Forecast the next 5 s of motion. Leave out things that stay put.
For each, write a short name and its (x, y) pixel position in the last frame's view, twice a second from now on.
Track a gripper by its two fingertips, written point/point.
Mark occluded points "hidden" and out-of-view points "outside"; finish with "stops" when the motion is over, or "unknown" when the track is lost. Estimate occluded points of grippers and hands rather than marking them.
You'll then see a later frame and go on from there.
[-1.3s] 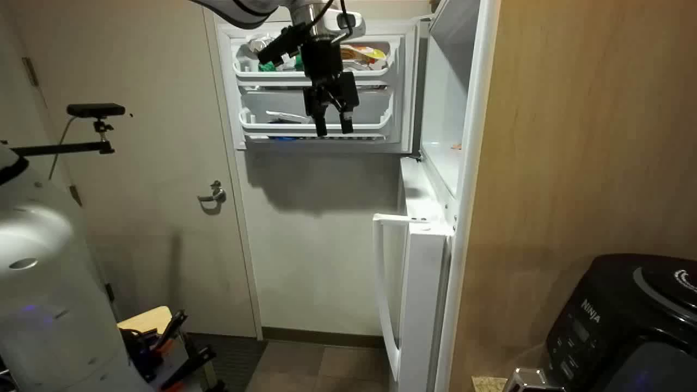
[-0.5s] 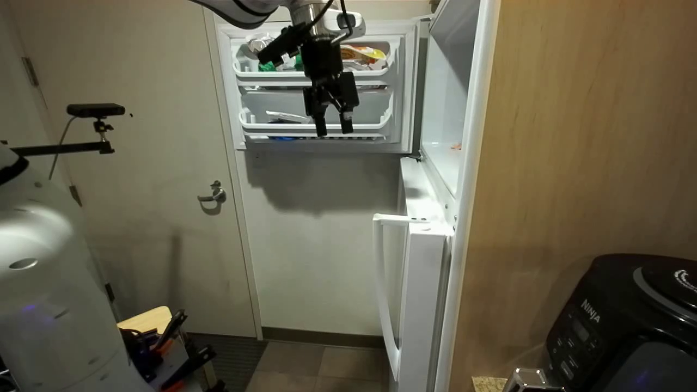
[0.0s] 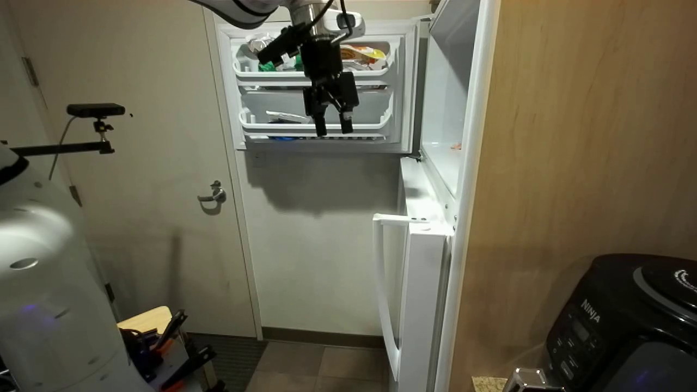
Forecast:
gripper: (347, 133)/(324, 136) (337, 126)/(314, 130) (330, 119)/(307, 124) (325, 116)/(304, 120) (319, 118)/(298, 121) (310, 121)/(289, 124) (299, 120)/(278, 123) (292, 119)/(271, 121) stops

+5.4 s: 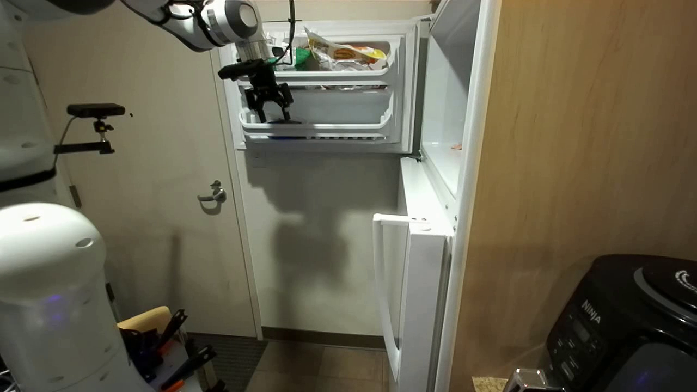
gripper: (287, 120)/(266, 122) (287, 120)/(266, 122) (287, 120)/(266, 122) (288, 115)/(267, 117) (290, 114)/(269, 115) (289, 113)/(270, 112) (288, 113)/(269, 112) (288, 113)/(269, 112) (281, 106)/(261, 105) (271, 92)/(251, 91) (272, 84)/(252, 83)

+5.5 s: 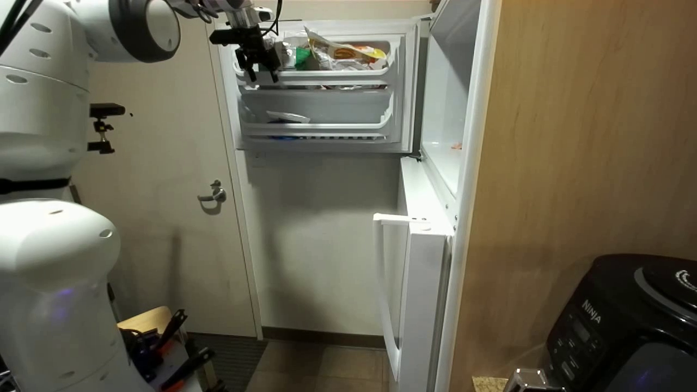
gripper: (276, 82)/(256, 81) (276, 82)/(256, 81) (275, 83)/(256, 81) (274, 82)/(255, 80) (258, 79)/(237, 75) (235, 77)/(213, 69) (212, 79)/(189, 69) (199, 76)/(175, 65) (188, 76)/(163, 63) (176, 75)/(151, 59) (175, 75)/(149, 59)

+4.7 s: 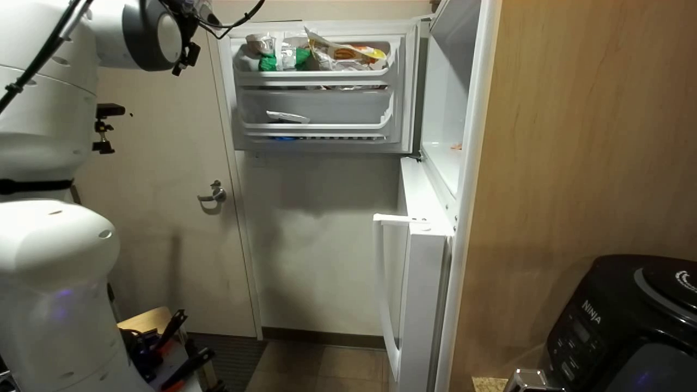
gripper: (174, 74)/(149, 59) (175, 75)/(149, 59) (175, 75)/(149, 59) (175, 75)/(149, 59) (165, 73)/(139, 56) (148, 69)/(121, 50) (125, 73)/(98, 53) (115, 80)/(88, 61) (115, 86)/(89, 70) (132, 92)/(109, 80) (151, 91)/(130, 82)

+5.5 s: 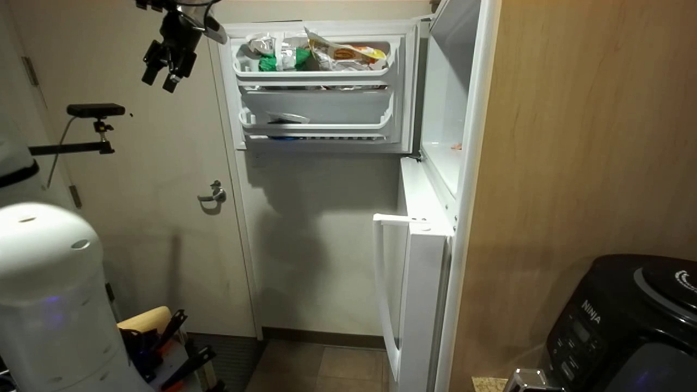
gripper: (167, 90)/(149, 84) (188, 83)/(176, 78) (204, 77)/(193, 74) (199, 72)/(188, 68) (204, 78)/(193, 75) (234, 110)/(225, 109) (260, 133)/(250, 134) (280, 144)/(273, 146) (292, 143)/(288, 142) (297, 144)/(294, 140) (301, 142)/(297, 137)

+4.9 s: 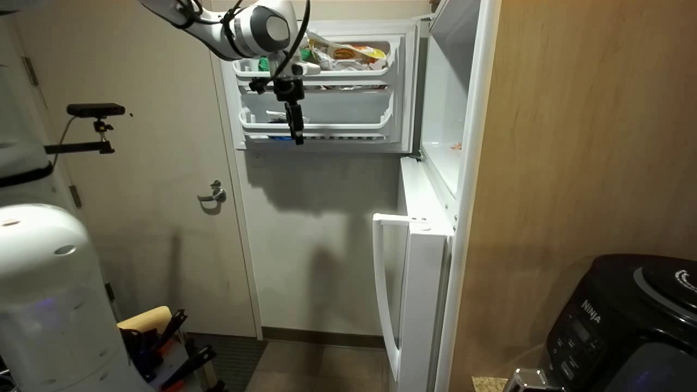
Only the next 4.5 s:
gripper: (300, 144)/(296, 139) (306, 134)/(300, 128) (311, 128)/(303, 121) (317, 130)/(309, 123) (320, 121)/(311, 114) (318, 119)/(308, 111) (318, 119)/(308, 112) (321, 125)/(311, 117) (328, 126)/(317, 118) (328, 124)/(320, 120)

